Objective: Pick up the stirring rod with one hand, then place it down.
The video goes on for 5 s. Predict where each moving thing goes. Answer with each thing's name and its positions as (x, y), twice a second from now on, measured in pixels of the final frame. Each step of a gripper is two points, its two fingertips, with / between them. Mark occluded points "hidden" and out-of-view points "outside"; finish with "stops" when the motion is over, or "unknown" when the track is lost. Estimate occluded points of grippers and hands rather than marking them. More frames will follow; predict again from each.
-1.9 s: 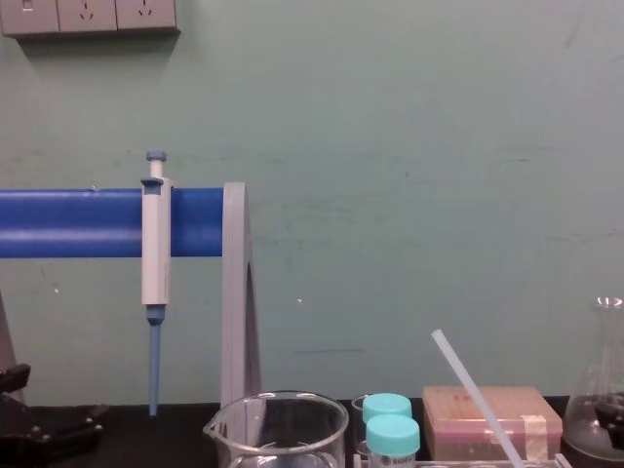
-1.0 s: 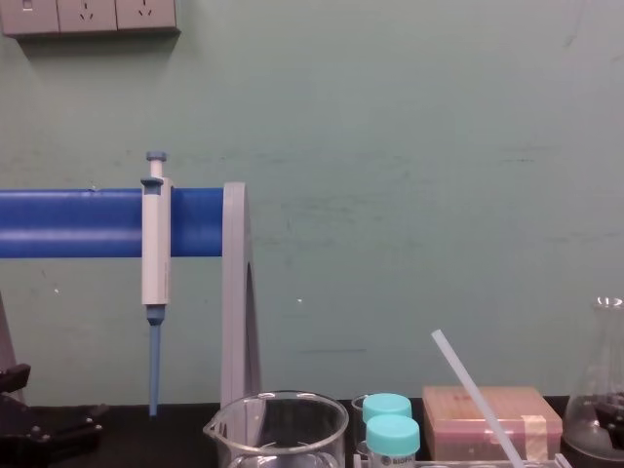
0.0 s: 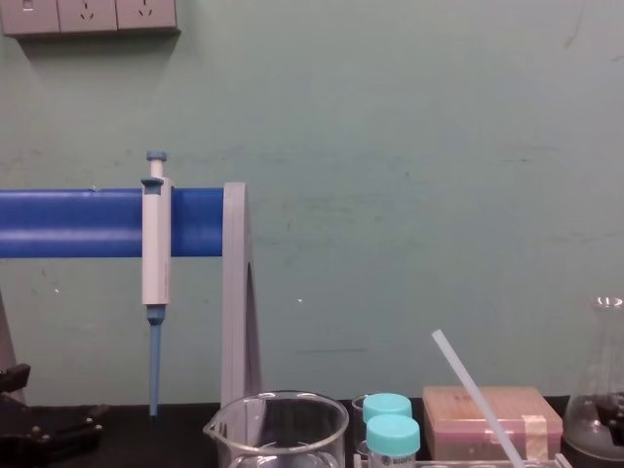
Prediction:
translucent white stirring rod: (513, 455) (513, 455) (513, 455) (513, 455) (513, 455) (513, 455) (513, 455) (515, 453) (521, 423) (531, 377) (540, 330)
right black gripper: (599, 413)/(622, 366) (572, 411)/(614, 360) (517, 420)/(564, 366) (474, 426)/(522, 372) (449, 429)/(499, 377) (442, 430)/(492, 380) (447, 423)/(485, 385) (462, 411)/(481, 394) (478, 376)/(489, 368) (494, 326)/(504, 317) (510, 275)/(519, 267)

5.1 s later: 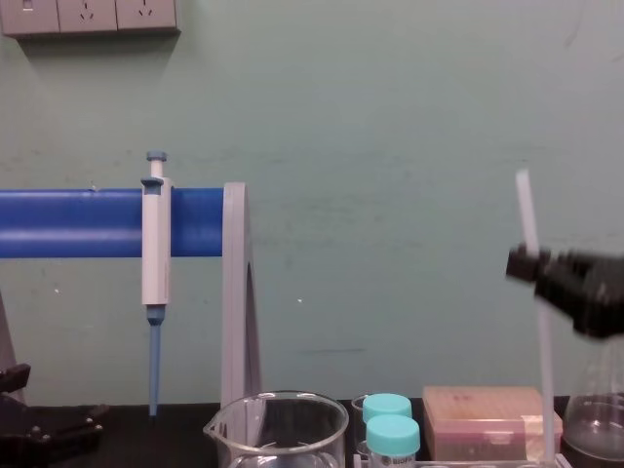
translucent white stirring rod: (542, 321) (548, 230) (549, 228) (546, 235) (544, 239) (540, 243) (539, 246) (539, 249) (542, 251) (540, 292) (541, 331)
right black gripper: (513, 265)/(522, 256) (522, 178)/(532, 169) (521, 176)/(532, 167) (518, 183)/(528, 174) (515, 187)/(526, 178) (512, 190)/(523, 181) (511, 192)/(521, 183) (510, 195)/(521, 186) (513, 198)/(524, 189) (509, 244)/(519, 235) (511, 280)/(520, 272)

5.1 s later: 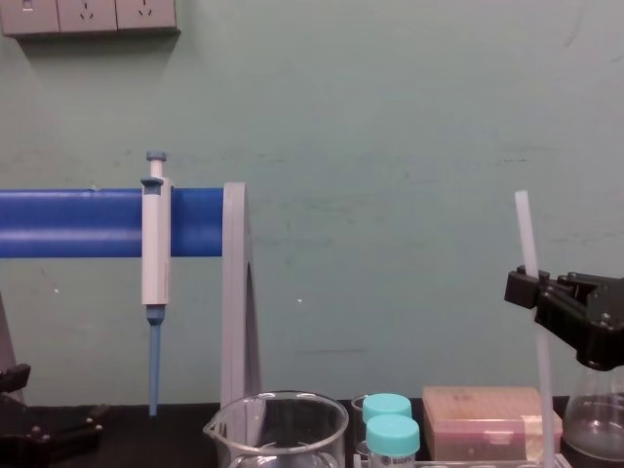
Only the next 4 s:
translucent white stirring rod: (541, 339) (538, 383) (537, 421) (538, 436) (530, 448) (517, 453) stops
right black gripper: (511, 288)/(521, 279) (508, 331)/(517, 323) (505, 369)/(513, 361) (503, 384)/(512, 377) (495, 396)/(513, 382) (502, 382)/(547, 355) (564, 391)/(605, 355) (618, 440)/(622, 398) (618, 435)/(622, 392)

